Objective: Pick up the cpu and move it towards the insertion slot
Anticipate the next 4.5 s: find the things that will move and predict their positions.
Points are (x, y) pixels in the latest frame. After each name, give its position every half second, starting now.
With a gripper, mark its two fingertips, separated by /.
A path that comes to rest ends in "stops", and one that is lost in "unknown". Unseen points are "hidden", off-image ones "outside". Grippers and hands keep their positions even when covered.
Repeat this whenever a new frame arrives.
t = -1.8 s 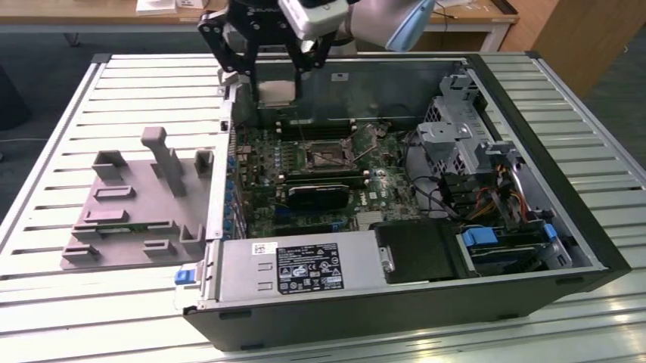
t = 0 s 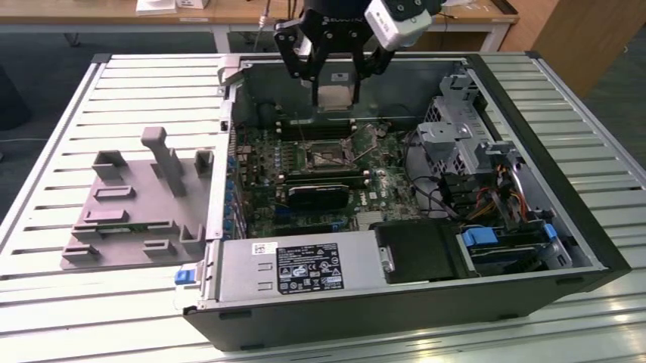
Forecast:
silver CPU chip: (335, 98) (338, 100) (340, 102) (341, 100) (342, 96) (343, 93) (343, 90) (341, 86) stops
gripper: (352, 99)/(318, 101) (356, 104)/(323, 105) (357, 105)/(325, 106) (357, 102)/(325, 104) (357, 98)/(326, 99) (358, 95)/(328, 96) (358, 91)/(328, 92) (356, 87)/(327, 88) stops

